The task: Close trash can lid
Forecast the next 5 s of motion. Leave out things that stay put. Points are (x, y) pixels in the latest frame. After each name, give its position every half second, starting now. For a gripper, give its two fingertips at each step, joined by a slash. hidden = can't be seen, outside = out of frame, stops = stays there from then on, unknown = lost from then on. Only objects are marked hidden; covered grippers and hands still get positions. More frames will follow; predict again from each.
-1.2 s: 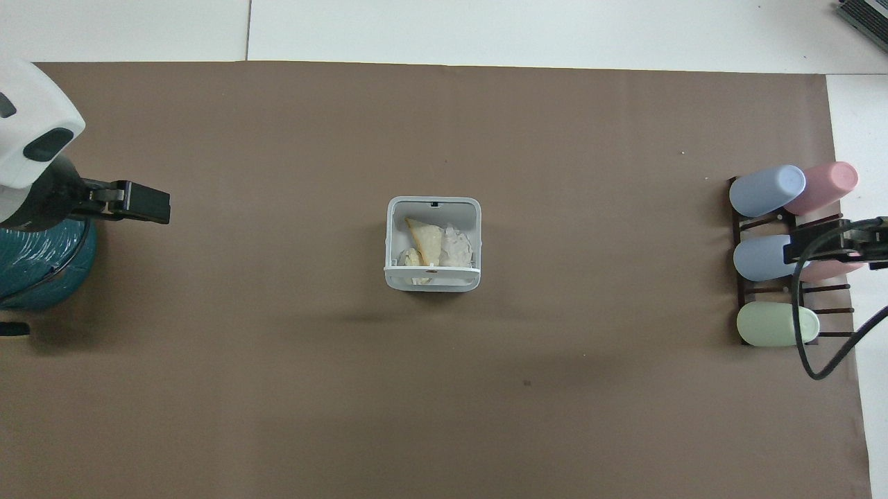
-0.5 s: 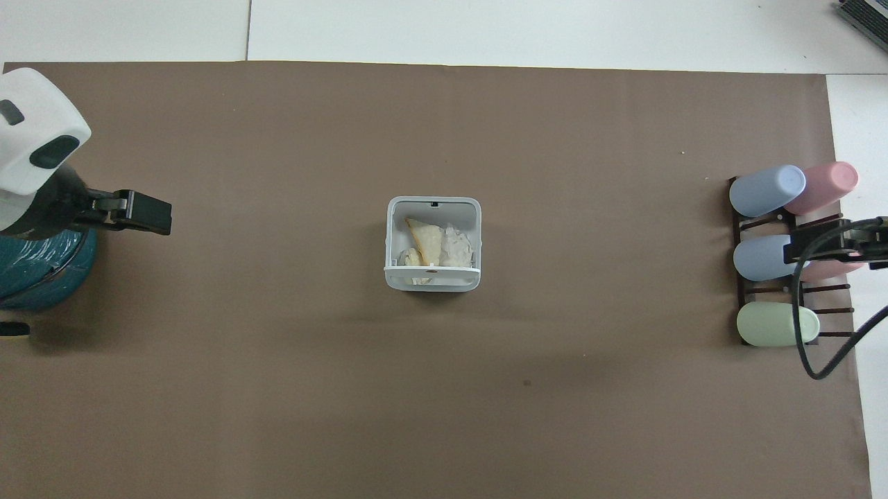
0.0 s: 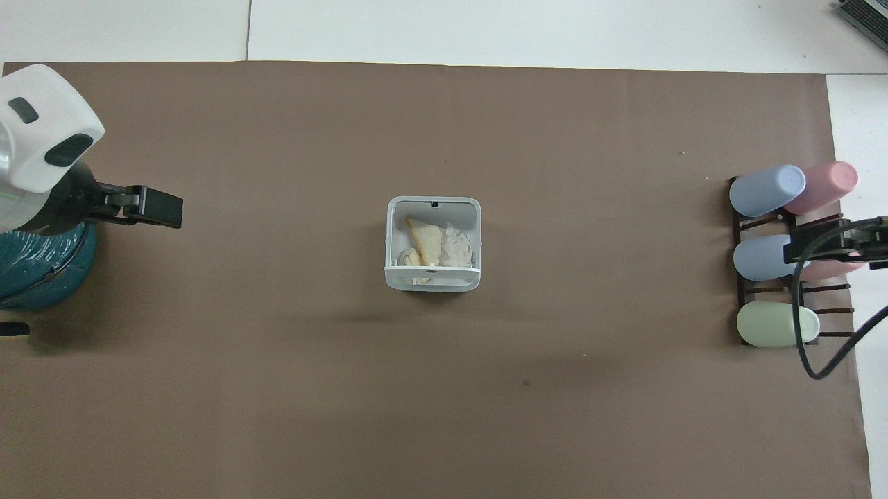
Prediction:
white trash can lid: (433, 277) (433, 277) (433, 277) (433, 273) (433, 260) (433, 247) stops
left gripper: (182, 209)/(182, 216) (280, 256)/(278, 263) (379, 302)/(376, 308) (432, 300)/(429, 305) (448, 265)/(446, 270) (454, 246)/(451, 252) (455, 234)/(453, 239) (453, 233)/(450, 239) (402, 234)/(400, 241) (288, 216)/(288, 223) (221, 201)/(221, 208)

